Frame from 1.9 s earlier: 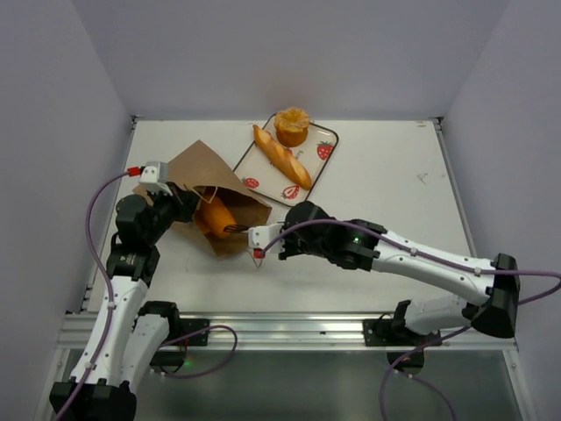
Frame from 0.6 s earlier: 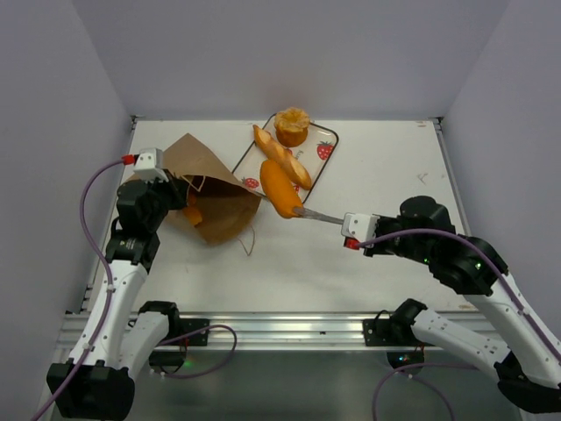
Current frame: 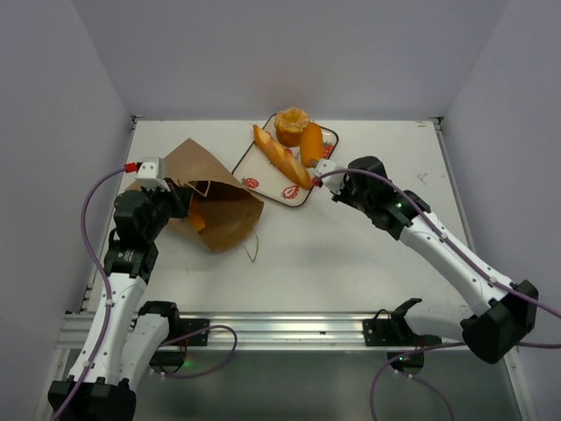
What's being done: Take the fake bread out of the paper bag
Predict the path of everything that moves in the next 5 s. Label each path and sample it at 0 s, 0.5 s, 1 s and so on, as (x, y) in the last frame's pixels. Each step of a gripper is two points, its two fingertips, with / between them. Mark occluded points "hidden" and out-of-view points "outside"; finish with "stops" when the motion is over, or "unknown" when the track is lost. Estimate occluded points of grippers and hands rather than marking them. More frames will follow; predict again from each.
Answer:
brown paper bag: (201, 194) (203, 200) (203, 201) (204, 201) (209, 201) (215, 204) (211, 208) stops
braided bread: (193, 212) (193, 218) (193, 218) (193, 219) (198, 221) (203, 225) (193, 231) (189, 233) stops
metal tongs: (330, 173) (330, 168) (330, 166) (329, 167) (320, 192) (299, 234) (274, 238) (254, 253) (246, 252) (243, 248) (240, 246)
robot's left gripper: (191, 187)/(191, 187) (194, 195)/(194, 195) (195, 197)/(195, 197) (196, 197)/(196, 197) (205, 201)/(205, 201) (215, 205)/(215, 205) (202, 213)/(202, 213) (197, 218)/(197, 218) (198, 216)/(198, 216) stops
robot's right gripper: (355, 188)/(357, 185) (347, 183)/(349, 180) (344, 184)/(350, 176) (343, 182)/(351, 172) (340, 187)/(346, 177) (317, 240)/(317, 228) (297, 244)/(297, 233) (272, 257)/(270, 246) (255, 256)/(252, 245) (252, 255)/(248, 241) (242, 250)/(240, 241)

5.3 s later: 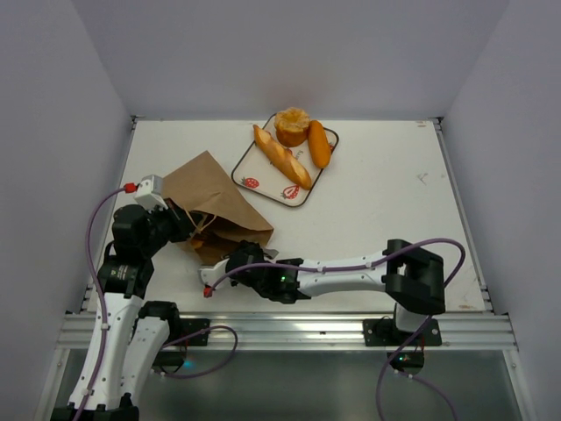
brown paper bag: (210, 209) (209, 210) (208, 204) (200, 196) (193, 189) (194, 192) (200, 201) (201, 205) (202, 208) stops
braided bread: (187, 236) (200, 231) (230, 248) (248, 226) (264, 199) (286, 160) (295, 134) (278, 143) (284, 140) (291, 147) (295, 152)
oval bun: hidden hidden hidden hidden hidden hidden (204, 196) (206, 201) (208, 202) (209, 204) (212, 205)
ring-shaped bread: hidden hidden hidden hidden hidden hidden (182, 209) (184, 214) (185, 216) (187, 218) (189, 219)
metal tongs: (238, 245) (258, 232) (295, 245) (315, 233) (328, 217) (341, 190) (349, 170) (333, 173) (336, 170) (343, 170) (348, 169)
robot's left gripper: (200, 215)/(200, 215) (199, 212)/(199, 212) (196, 206)/(196, 206) (187, 196)/(187, 196) (190, 192)/(190, 192) (191, 187)/(191, 187) (190, 196)/(190, 196) (190, 200)/(190, 200) (191, 201)/(191, 201) stops
robot's right gripper: (242, 245)/(241, 242) (271, 236)/(271, 232) (310, 249)/(310, 245) (333, 238)/(334, 233) (343, 229)/(344, 224) (351, 202)/(354, 198) (347, 176)/(351, 173) (336, 180)/(339, 178) (336, 176)/(339, 176) (345, 178)/(352, 178) (349, 174)/(358, 174)

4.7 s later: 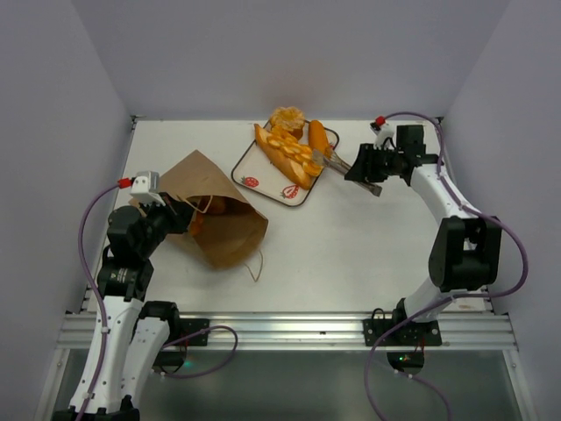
brown paper bag: (204, 210) (207, 211) (208, 211) (209, 210) (211, 210) (216, 213) (216, 214) (217, 214) (217, 215) (209, 209) (199, 201)
oval bun: (210, 204) (213, 206) (215, 206) (216, 205) (217, 206) (221, 208) (222, 210) (221, 208) (221, 204) (236, 213) (250, 218)
ring-shaped bread: (188, 218) (191, 220) (192, 220) (193, 219) (196, 220) (200, 222) (201, 222) (202, 222) (202, 222) (193, 217) (184, 210)
metal tongs: (346, 170) (349, 168) (325, 193) (284, 220) (257, 229) (251, 227) (251, 226) (251, 225) (254, 225) (279, 228) (302, 230)
robot's right gripper: (346, 177)/(355, 177) (352, 172)/(361, 171) (324, 204)/(328, 193) (300, 255)/(297, 241) (272, 232)/(272, 220) (266, 233)/(266, 220) (263, 234)/(263, 220) (260, 227)/(260, 222) (261, 227)/(261, 222) (285, 234)/(285, 229) (322, 236)/(323, 230)

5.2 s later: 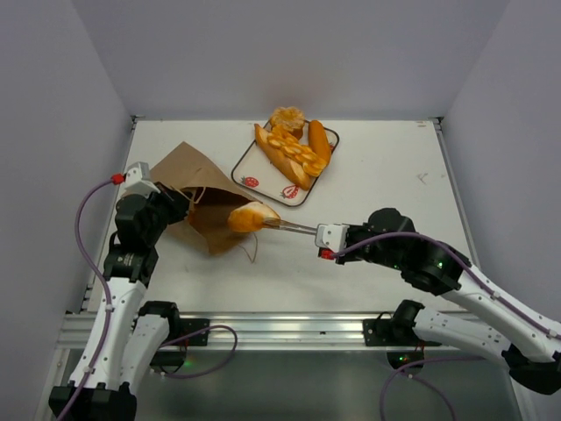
brown paper bag: (195, 198) (186, 194) (192, 202) (195, 209) (195, 210) (195, 210) (198, 209) (203, 209) stops
oval bun: (253, 217) (264, 194) (263, 178) (256, 173) (255, 163) (253, 162) (256, 166) (259, 163) stops
ring-shaped bread: (180, 207) (171, 204) (175, 211) (180, 219) (179, 219) (180, 219) (180, 219) hidden hidden hidden hidden
metal tongs: (307, 230) (315, 212) (312, 194) (301, 184) (300, 176) (298, 176) (302, 178) (308, 168) (296, 207) (280, 264) (254, 255)
robot's left gripper: (188, 193)/(188, 193) (178, 188)/(178, 188) (179, 191)/(179, 191) (181, 199)/(181, 199) (183, 201)/(183, 201) (184, 201)/(184, 201) (185, 202)/(185, 202) (200, 210)/(200, 210) (206, 214)/(206, 214) (194, 214)/(194, 214) (194, 217)/(194, 217)
robot's right gripper: (327, 236)/(328, 230) (338, 222)/(340, 216) (317, 206)/(320, 201) (302, 187)/(305, 184) (306, 179)/(309, 176) (298, 187)/(302, 185) (302, 187)/(309, 183) (308, 178)/(316, 173) (314, 203)/(317, 194) (295, 268)/(293, 258) (267, 255)/(266, 245)

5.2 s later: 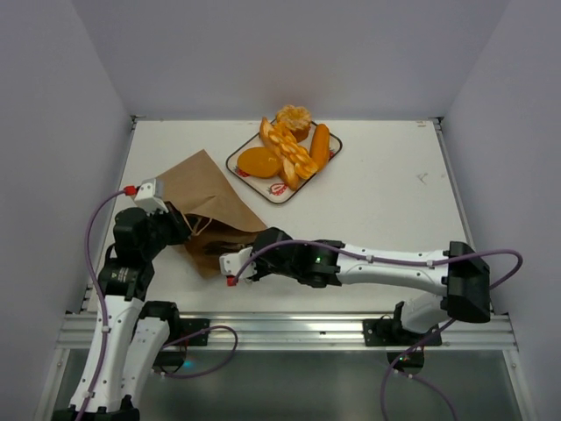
brown paper bag: (205, 213) (204, 215) (204, 214) (204, 213) (204, 215) (204, 216) (203, 214) (202, 213) (202, 215) (201, 210) (197, 204)
ring-shaped bread: hidden hidden hidden hidden hidden hidden hidden hidden (211, 236) (239, 246) (264, 234)
metal tongs: (246, 251) (234, 253) (232, 247) (233, 238) (229, 237) (225, 237) (226, 237) (234, 239) (256, 241) (293, 250) (320, 243)
robot's left gripper: (195, 218)/(195, 218) (196, 219)/(197, 219) (196, 219)/(197, 218) (198, 219)/(198, 219) (194, 220)/(195, 220) (197, 221)/(198, 221) (200, 221)/(200, 221) (199, 224)/(200, 224) (198, 221)/(198, 221) (200, 215)/(200, 215) (196, 206)/(196, 206)
robot's right gripper: (258, 252)/(256, 243) (240, 254)/(237, 245) (238, 254)/(233, 244) (238, 243)/(234, 232) (235, 242)/(232, 230) (232, 242)/(228, 231) (231, 240)/(228, 231) (246, 239)/(244, 230) (270, 248)/(269, 239) (312, 253)/(311, 242) (342, 255)/(342, 244)

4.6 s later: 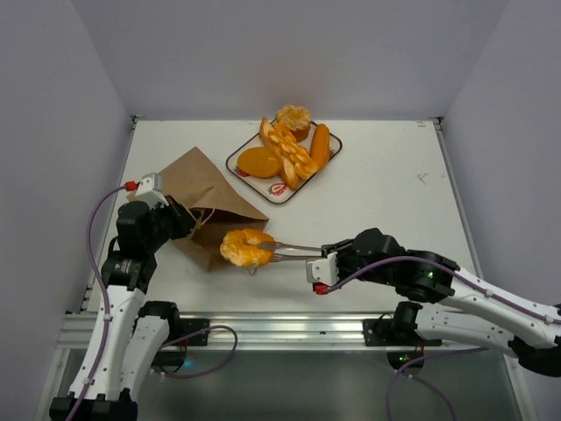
brown paper bag: (201, 208) (196, 203) (201, 206) (209, 214) (209, 216) (212, 217) (213, 218) (221, 220) (236, 228) (245, 217) (233, 208)
ring-shaped bread: (247, 248) (272, 228) (285, 160) (282, 129) (285, 132) (287, 134) stops
metal tongs: (304, 253) (326, 240) (323, 179) (306, 150) (305, 153) (307, 154) (308, 154) (313, 160) (325, 170) (333, 176) (340, 174)
robot's left gripper: (198, 212)/(198, 212) (195, 205)/(195, 205) (195, 205)/(196, 205) (199, 213)/(200, 213) (199, 217)/(200, 217) (201, 217)/(201, 217) (201, 217)/(201, 217) (204, 218)/(204, 218) (220, 228)/(220, 228) (208, 204)/(208, 204) (186, 189)/(186, 189)
robot's right gripper: (322, 258)/(321, 247) (345, 249)/(346, 238) (341, 201)/(345, 191) (317, 162)/(320, 154) (317, 166)/(320, 158) (319, 172)/(323, 160) (320, 176)/(325, 160) (323, 177)/(330, 162) (330, 188)/(340, 173) (339, 191)/(350, 177) (353, 187)/(367, 175)

